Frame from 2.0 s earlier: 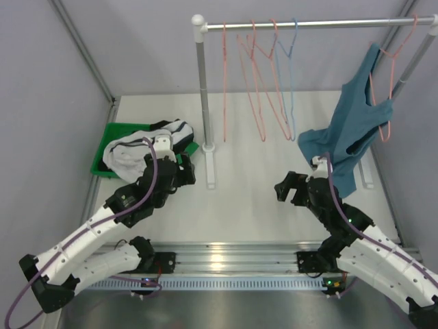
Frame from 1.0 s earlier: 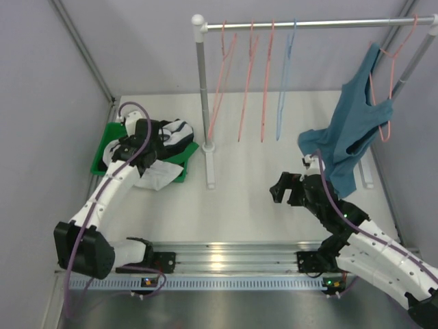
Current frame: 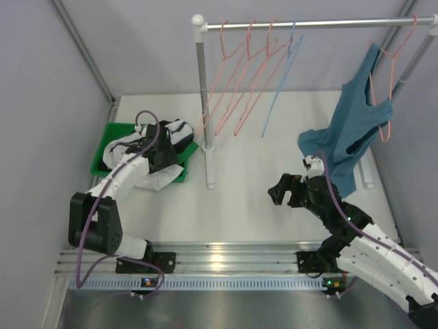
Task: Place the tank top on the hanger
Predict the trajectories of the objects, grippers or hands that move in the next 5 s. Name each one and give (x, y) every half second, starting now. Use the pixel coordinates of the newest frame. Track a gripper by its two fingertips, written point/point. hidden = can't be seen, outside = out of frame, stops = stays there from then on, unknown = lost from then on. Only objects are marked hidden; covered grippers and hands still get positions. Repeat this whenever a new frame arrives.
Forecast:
white tank top with navy trim: (145, 152) (145, 154) (146, 150) (149, 142) (152, 135) (168, 163) (180, 176) (181, 177) (181, 177) (193, 189) (204, 200)
robot's left gripper: (159, 168)/(174, 161) (166, 168)/(166, 168) (142, 127)/(142, 127) (119, 91)/(119, 91) (124, 77)/(124, 77) (180, 145)/(180, 145) (163, 165)/(177, 159) (141, 164)/(156, 152) (159, 153)/(159, 153) (193, 170)/(193, 170) (228, 210)/(228, 210)

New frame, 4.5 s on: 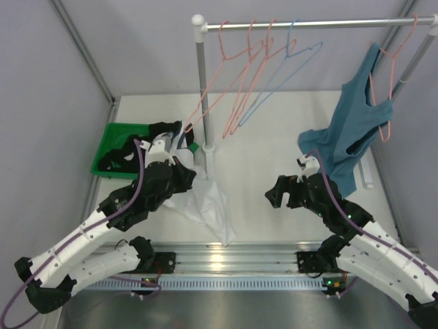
white tank top with navy trim: (194, 190) (204, 201) (215, 211) (224, 221) (224, 221) (224, 221) (224, 221) (224, 221) (224, 221) (225, 219) (226, 216)
robot's left gripper: (195, 173)/(195, 173) (231, 212)/(231, 212) (250, 242)/(254, 246) (198, 204)/(208, 202) (201, 191)/(208, 190) (206, 187)/(212, 186) (211, 182)/(217, 181) (209, 182)/(215, 182) (212, 181)/(212, 181) (206, 181)/(206, 181) (199, 180)/(199, 180)
robot's right gripper: (266, 193)/(287, 190) (265, 193)/(287, 190) (259, 191)/(279, 189) (245, 188)/(262, 188) (231, 179)/(243, 179) (222, 178)/(232, 179) (221, 177)/(230, 178) (222, 178)/(229, 179) (222, 178)/(225, 178) (223, 179)/(223, 179) (239, 178)/(240, 178)

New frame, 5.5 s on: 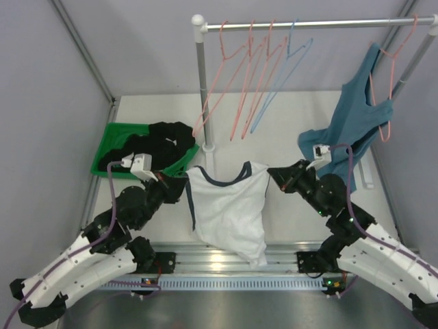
white tank top with navy trim: (229, 210) (239, 191) (233, 160) (239, 162) (236, 193) (233, 211) stops
robot's left gripper: (187, 177)/(187, 177) (177, 147)/(177, 147) (167, 105)/(167, 105) (168, 89)/(168, 89) (192, 134)/(192, 134) (196, 185)/(196, 185) (193, 161)/(193, 161) (200, 209)/(200, 209) (192, 222)/(197, 218) (186, 209)/(194, 204) (186, 203)/(194, 199)
robot's right gripper: (269, 169)/(269, 169) (300, 144)/(300, 144) (311, 105)/(312, 105) (327, 82)/(328, 82) (295, 138)/(295, 138) (281, 180)/(281, 180) (281, 156)/(281, 156) (281, 206)/(281, 206) (280, 221)/(282, 222) (290, 194)/(300, 197) (312, 130)/(327, 130)

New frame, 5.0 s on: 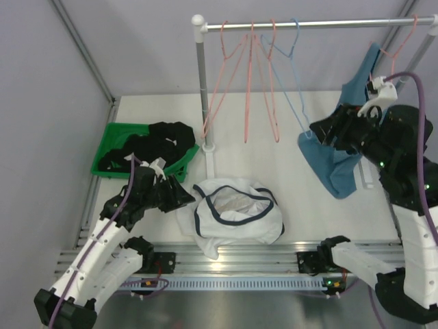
blue wire hanger: (291, 79) (291, 79) (291, 79) (292, 78) (296, 75) (307, 82) (314, 136) (296, 196) (281, 217) (271, 221) (259, 223)
robot's left gripper: (186, 203)/(194, 199) (185, 199)/(193, 195) (183, 201)/(192, 197) (183, 201)/(191, 197) (184, 200)/(191, 197) (184, 200)/(192, 197) (187, 200)/(195, 197) (200, 198)/(210, 197) (201, 199)/(213, 198) (206, 203)/(206, 203) (206, 204)/(206, 204)
robot's right gripper: (312, 124)/(327, 124) (289, 82)/(303, 80) (283, 86)/(290, 84) (290, 84)/(291, 84) (295, 77)/(295, 77) (303, 80)/(304, 80) (320, 138)/(320, 138) (297, 198)/(297, 198) (284, 219)/(284, 219) (275, 224)/(275, 223) (263, 234)/(263, 233)

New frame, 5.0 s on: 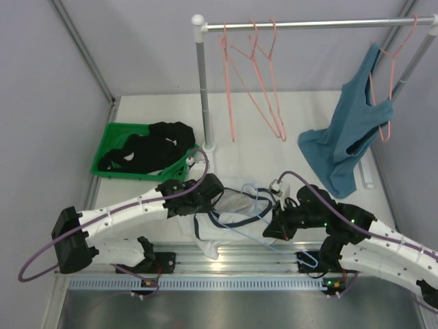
blue wire hanger: (259, 223) (242, 221) (231, 219) (229, 219) (228, 219) (229, 217) (230, 215) (229, 212) (226, 210) (225, 209) (224, 206)
robot's left gripper: (206, 204)/(206, 204) (208, 207)/(208, 207) (205, 208)/(207, 208) (207, 203)/(217, 206) (217, 197)/(228, 202) (220, 197)/(221, 197) (218, 195)/(218, 196) (217, 196)/(218, 196) (211, 192)/(212, 192) (208, 192)/(208, 193) (207, 192)/(207, 192)
robot's right gripper: (263, 234)/(263, 233) (245, 225)/(245, 225) (233, 223)/(234, 223) (230, 223)/(230, 223) (229, 224)/(230, 223) (229, 219)/(232, 216) (256, 206)/(267, 202) (265, 205)/(274, 203) (272, 202)/(273, 202) (267, 204)/(275, 202) (268, 202)/(268, 202)

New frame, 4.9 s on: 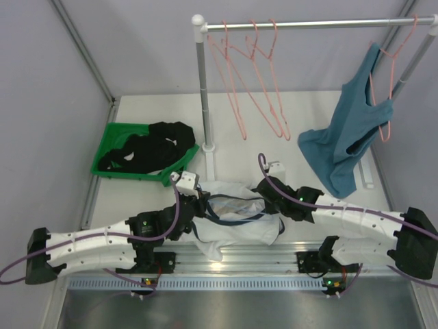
white tank top with navy trim: (231, 216) (231, 216) (231, 216) (231, 215) (231, 215) (231, 217) (229, 218) (228, 219) (227, 218) (230, 212) (237, 208)
blue wire hanger: (225, 208) (222, 202) (223, 201) (226, 199) (230, 194) (231, 192) (231, 191) (231, 190) (235, 189) (250, 184) (270, 182)
robot's left gripper: (208, 192)/(208, 192) (200, 189)/(201, 189) (200, 190)/(201, 190) (206, 188)/(207, 188) (221, 180)/(222, 181) (223, 180)/(223, 180) (220, 171)/(221, 171) (218, 169)/(219, 169) (208, 158)/(233, 171) (201, 151)/(224, 166) (202, 147)/(224, 163)
robot's right gripper: (267, 203)/(269, 203) (273, 203)/(273, 203) (273, 201)/(274, 201) (265, 190)/(266, 190) (259, 187)/(260, 187) (252, 190)/(266, 178) (241, 200)/(250, 184) (243, 197)/(243, 196) (248, 196)/(248, 195) (261, 194)/(261, 193) (285, 196)/(286, 196)

